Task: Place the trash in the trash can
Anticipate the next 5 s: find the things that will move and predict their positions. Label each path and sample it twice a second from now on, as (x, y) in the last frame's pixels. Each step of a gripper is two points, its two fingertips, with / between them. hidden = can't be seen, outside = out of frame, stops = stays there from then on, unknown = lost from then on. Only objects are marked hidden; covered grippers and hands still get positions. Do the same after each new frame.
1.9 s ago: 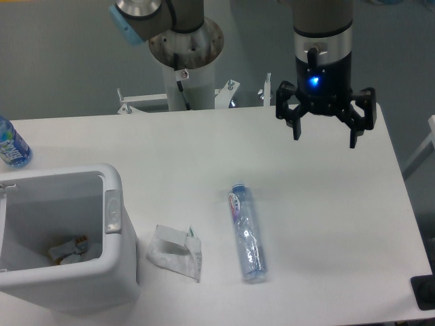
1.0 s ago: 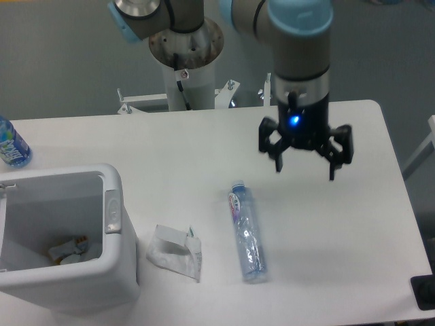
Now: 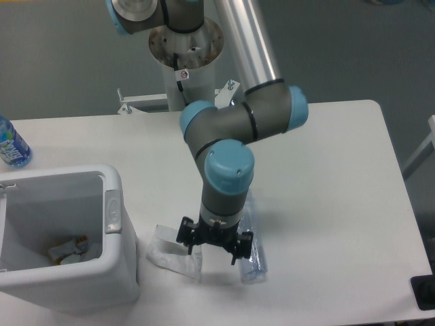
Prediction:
white plastic wrapper: (176, 252) (176, 252) (176, 252) (176, 252) (177, 247) (193, 241) (229, 215) (235, 176) (147, 168) (67, 187) (67, 207)
gripper: (234, 257)/(195, 248) (223, 267)/(186, 260) (218, 266)/(182, 259) (213, 266)/(191, 262) (203, 265)/(203, 265) (210, 274)/(210, 274) (278, 246)/(278, 246) (273, 212)/(273, 212) (187, 196)/(187, 196) (94, 225)/(92, 225) (103, 230)/(46, 211)

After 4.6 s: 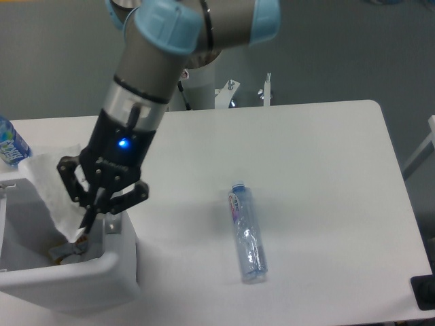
white plastic wrapper: (58, 190) (68, 209) (78, 229) (86, 244) stops
gripper: (87, 227)/(85, 227) (105, 230)/(47, 211) (212, 216)/(155, 215) (305, 222)/(254, 233) (304, 257)/(261, 263) (283, 262)/(244, 264) (273, 257)/(236, 259) (272, 260)/(235, 262) (270, 261)/(236, 262) (267, 261)/(239, 262) (265, 261)/(241, 262)

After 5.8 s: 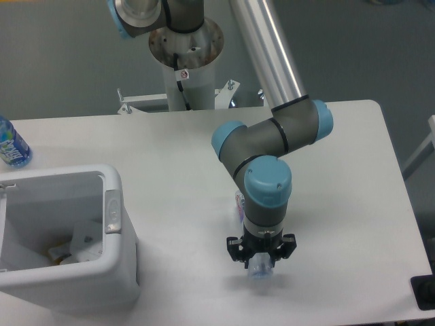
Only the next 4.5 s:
clear empty plastic bottle: (253, 231) (268, 235) (282, 240) (236, 240) (136, 237) (81, 240) (66, 246) (53, 253) stops
gripper: (271, 263)/(247, 264) (292, 263)/(264, 264) (328, 273)/(294, 276) (289, 252)/(250, 253) (159, 263)/(114, 258) (67, 265)/(23, 255) (81, 261)/(10, 244) (163, 254)/(93, 246) (324, 214)/(257, 220) (366, 160)/(308, 156)

